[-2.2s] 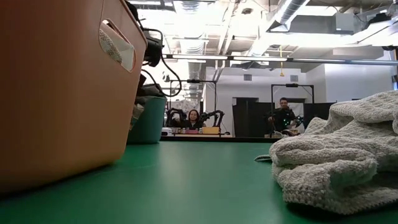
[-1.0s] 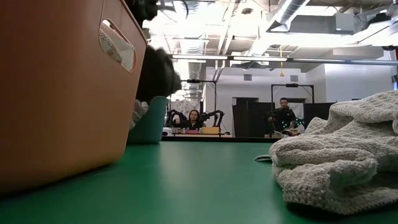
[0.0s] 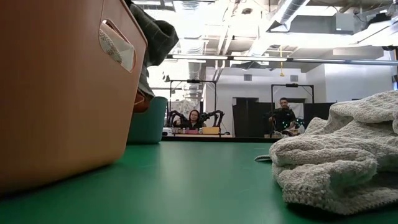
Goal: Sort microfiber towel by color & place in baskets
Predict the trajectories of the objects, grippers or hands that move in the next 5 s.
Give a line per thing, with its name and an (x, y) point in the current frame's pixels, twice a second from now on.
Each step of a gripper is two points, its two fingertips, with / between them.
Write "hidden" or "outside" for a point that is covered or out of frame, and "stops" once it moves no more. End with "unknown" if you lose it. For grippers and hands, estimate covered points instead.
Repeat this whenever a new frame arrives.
dark gray striped towel: (142, 53) (139, 67) (136, 82) (134, 96) stops
left gripper: (124, 12)/(119, 12) (126, 37)/(121, 37) (128, 62)/(123, 62) (129, 87)/(124, 87) (137, 94)/(131, 92) (145, 100)/(138, 98) (146, 89)/(137, 86) (142, 72)/(130, 68) (133, 69)/(123, 67) (124, 67)/(116, 66) (121, 79)/(115, 79)

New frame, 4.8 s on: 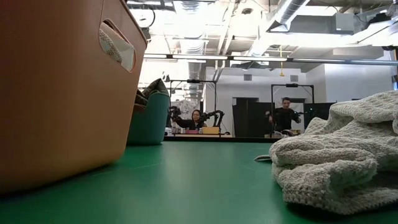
light gray knit towel: (343, 157) (343, 157) (343, 157) (343, 157) (343, 157) (343, 157) (343, 157) (343, 157) (343, 157) (343, 153) (342, 132)
left gripper: (118, 65)/(112, 65) (126, 100)/(120, 100) (128, 90)/(122, 90) (128, 72)/(121, 72) (146, 96)/(138, 94) (143, 100)/(135, 98) (149, 75)/(138, 74) (155, 50)/(142, 50) (166, 35)/(154, 41) (174, 22)/(163, 34) (172, 15)/(161, 28)
right gripper: outside outside outside outside outside outside outside outside outside (394, 89)/(396, 87) (377, 70)/(383, 69)

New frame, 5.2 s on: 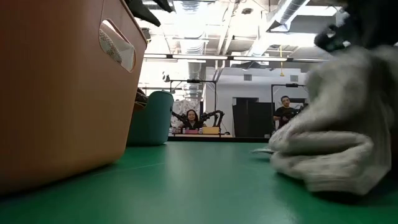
light gray knit towel: (342, 123) (290, 47) (267, 34) (246, 26) (227, 19) (221, 12) (235, 14) (191, 22) (134, 30) (125, 37) (109, 45)
left gripper: (172, 12)/(160, 26) (143, 0)/(133, 8) outside outside outside outside outside outside outside outside outside

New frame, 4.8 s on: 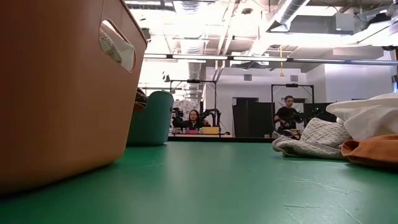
orange basket: (66, 88) (66, 88) (66, 88) (66, 88) (66, 88) (60, 92) (56, 94) (60, 93) (71, 92) (77, 92) (83, 90)
light gray knit towel: (109, 44) (108, 52) hidden hidden hidden (93, 54) (84, 28) (87, 38) (93, 62) (122, 66) (142, 71)
left gripper: outside outside (99, 68)/(90, 68) (95, 63)/(86, 63) (88, 55)/(79, 55) (81, 44)/(72, 44) outside outside (78, 53)/(68, 53) (96, 55)/(87, 55) (106, 56)/(96, 56)

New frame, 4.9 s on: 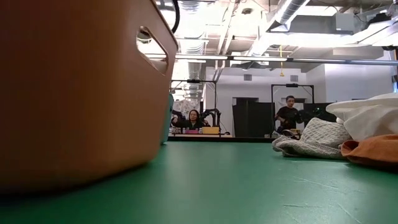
white towel: (371, 117) (371, 117) (371, 117) (371, 117) (371, 117) (371, 119) (344, 56) (278, 26) (245, 20) (228, 12) (213, 4)
right gripper: outside outside outside outside (394, 89)/(397, 86) (396, 111)/(397, 110) (381, 34)/(388, 34) outside outside outside outside

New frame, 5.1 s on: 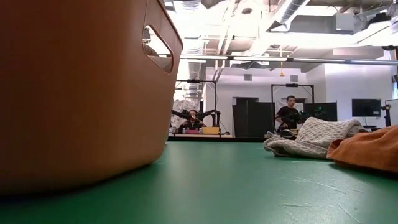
orange basket: (85, 91) (85, 91) (85, 91) (85, 91) (85, 91) (88, 92) (92, 93) (97, 94) (92, 90) (86, 86) (85, 85)

